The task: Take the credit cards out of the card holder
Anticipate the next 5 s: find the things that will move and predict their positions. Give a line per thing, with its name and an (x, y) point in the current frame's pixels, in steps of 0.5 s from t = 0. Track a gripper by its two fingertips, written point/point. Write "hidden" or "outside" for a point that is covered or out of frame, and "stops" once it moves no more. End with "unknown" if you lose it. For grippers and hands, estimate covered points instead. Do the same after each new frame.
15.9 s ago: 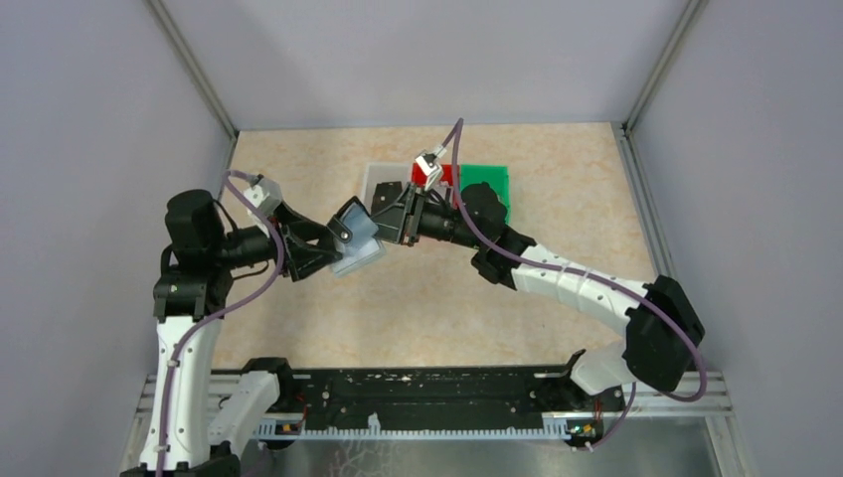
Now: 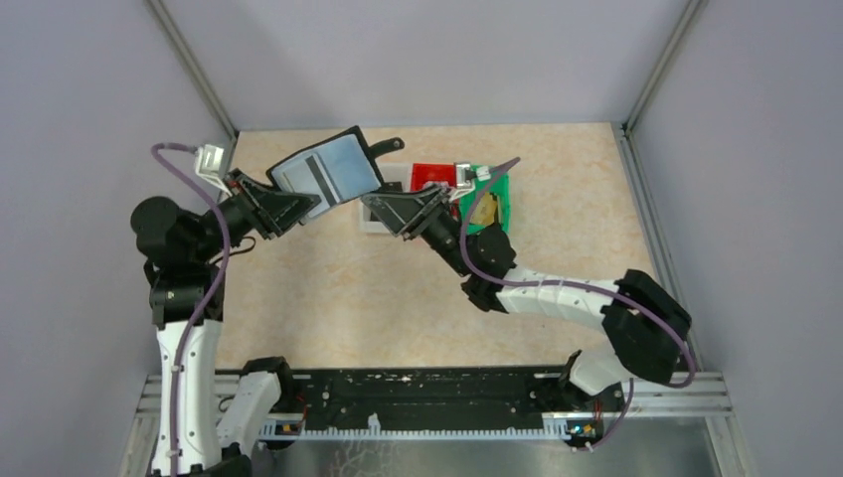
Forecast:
black card holder with clear sleeves: (327, 174) (339, 206) (352, 238) (361, 260) (364, 261) (364, 260) (359, 259) (358, 252) (356, 246) (353, 241) (350, 238)
robot's left gripper: (312, 190)/(317, 193) (321, 230)/(326, 235) (333, 251)/(335, 260) (338, 257)/(340, 265) (340, 246)/(345, 266) (349, 246)/(346, 265) (348, 250)/(347, 257) (348, 243)/(348, 248) (348, 237)/(350, 240) (348, 236)/(351, 239) (348, 232)/(351, 233)
robot's right gripper: (363, 193)/(367, 190) (395, 174)/(422, 157) (355, 235)/(359, 205) (338, 254)/(334, 236) (340, 245)/(338, 240) (339, 239)/(336, 233) (336, 236)/(334, 231) (372, 174)/(387, 154) (402, 193)/(424, 192) (356, 236)/(373, 231) (348, 245)/(356, 247)

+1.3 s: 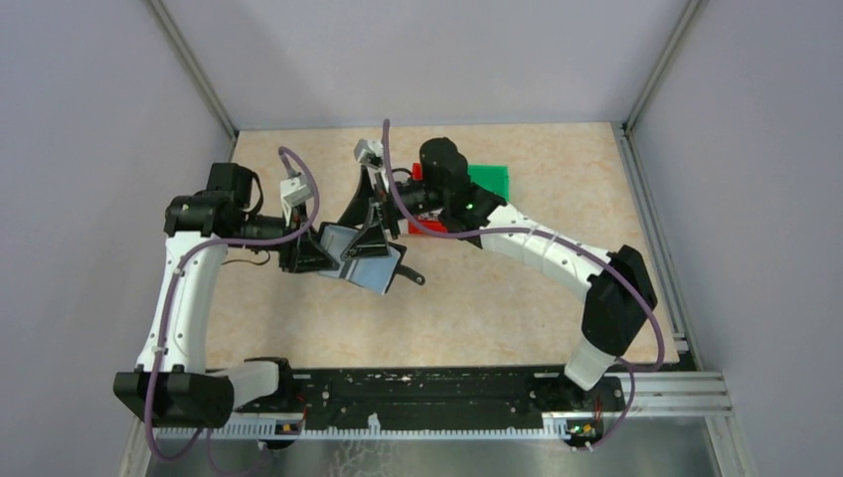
black card holder with clear sleeves: (360, 258) (362, 262) (366, 260) (361, 260) (358, 256) (357, 249) (354, 243) (351, 240) (348, 237) stops
robot's left gripper: (337, 256)/(339, 264) (340, 259)/(341, 267) (347, 247)/(347, 268) (348, 250)/(347, 257) (348, 248)/(348, 253) (348, 239)/(349, 243) (347, 236)/(350, 239) (348, 234)/(351, 236) (349, 229)/(350, 229) stops
robot's right gripper: (340, 256)/(336, 228) (338, 245)/(337, 240) (344, 240)/(340, 235) (336, 238)/(334, 233) (346, 208)/(351, 183) (424, 171)/(445, 173) (360, 222)/(379, 213) (350, 243)/(360, 244) (346, 245)/(350, 246) stops

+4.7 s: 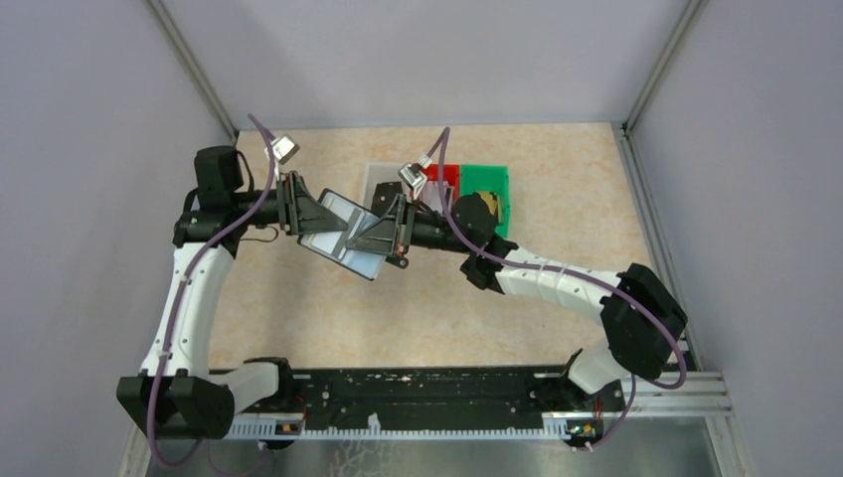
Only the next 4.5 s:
robot's right gripper: (345, 244)/(345, 244) (347, 243)/(347, 243) (351, 242)/(352, 243) (345, 237)/(346, 238) (345, 234)/(345, 234) (350, 236)/(350, 237) (357, 235)/(358, 235) (358, 229)/(357, 231) (356, 229)/(356, 229) (364, 230)/(364, 230)

